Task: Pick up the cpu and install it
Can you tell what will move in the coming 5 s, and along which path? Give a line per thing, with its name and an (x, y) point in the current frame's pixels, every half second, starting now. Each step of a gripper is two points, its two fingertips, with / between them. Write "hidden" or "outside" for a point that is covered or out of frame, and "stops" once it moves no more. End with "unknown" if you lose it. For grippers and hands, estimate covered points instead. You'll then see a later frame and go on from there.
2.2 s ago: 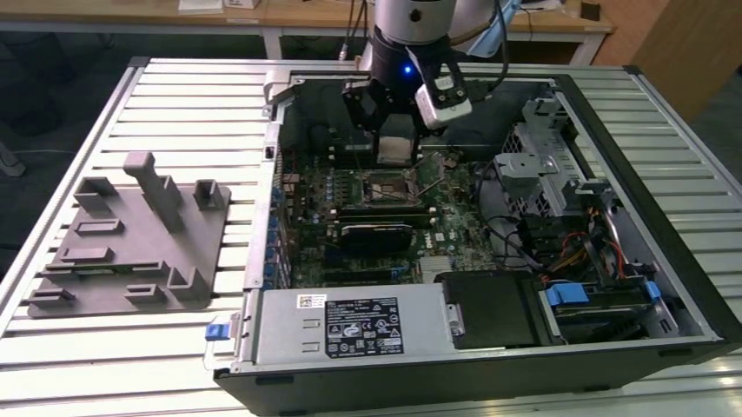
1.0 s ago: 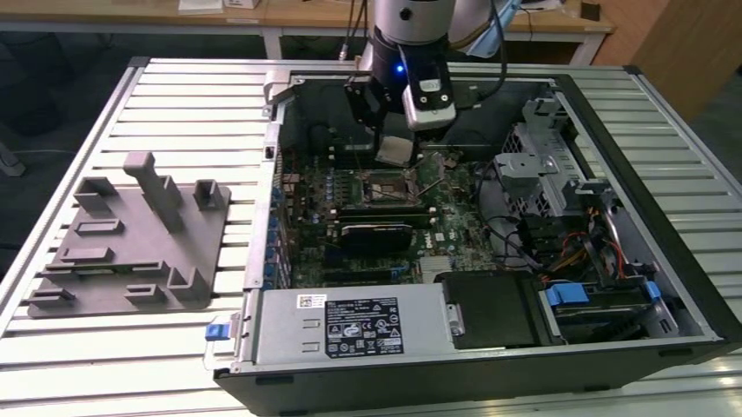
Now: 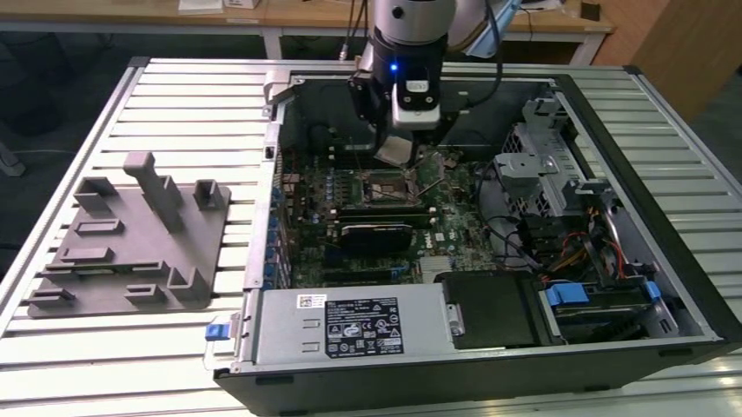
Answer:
gripper: (413, 161)/(384, 149) (413, 162)/(385, 149) (413, 163)/(386, 149) (413, 164)/(388, 148) (412, 166)/(389, 148) (411, 167)/(391, 148) (411, 168)/(392, 148) (410, 169)/(394, 148) stops

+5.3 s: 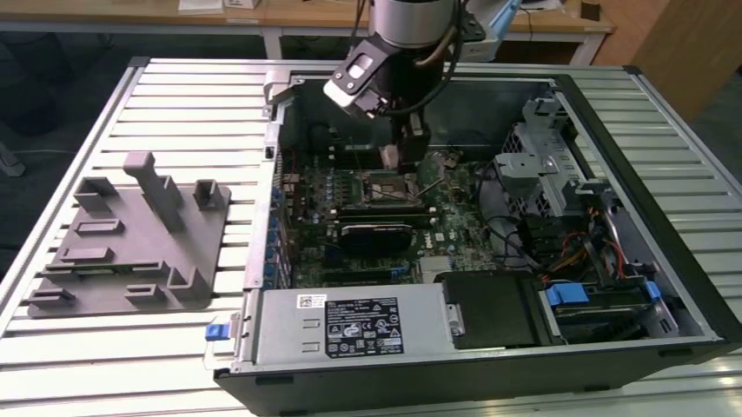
silver square CPU: (399, 155) (399, 159) (399, 162) (398, 166) (397, 170) (397, 174) (396, 176) stops
gripper: (405, 174)/(399, 151) (404, 177)/(400, 154) (403, 181)/(400, 159) (402, 186)/(399, 163) (401, 189)/(398, 167) (401, 192)/(397, 170) (400, 194)/(397, 172) stops

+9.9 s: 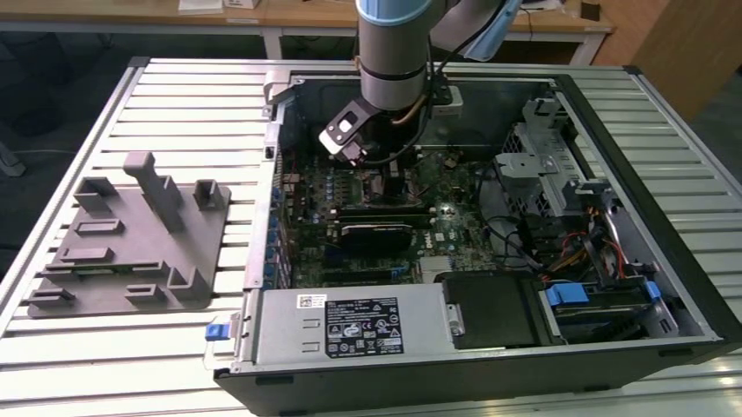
gripper: (390, 202)/(388, 181) (390, 202)/(388, 182) (390, 203)/(388, 181) (390, 204)/(387, 180) (390, 202)/(388, 178) (391, 198)/(388, 174) (392, 193)/(389, 168) (392, 190)/(389, 166) (392, 190)/(389, 166) (392, 188)/(389, 170) (390, 179)/(390, 179)

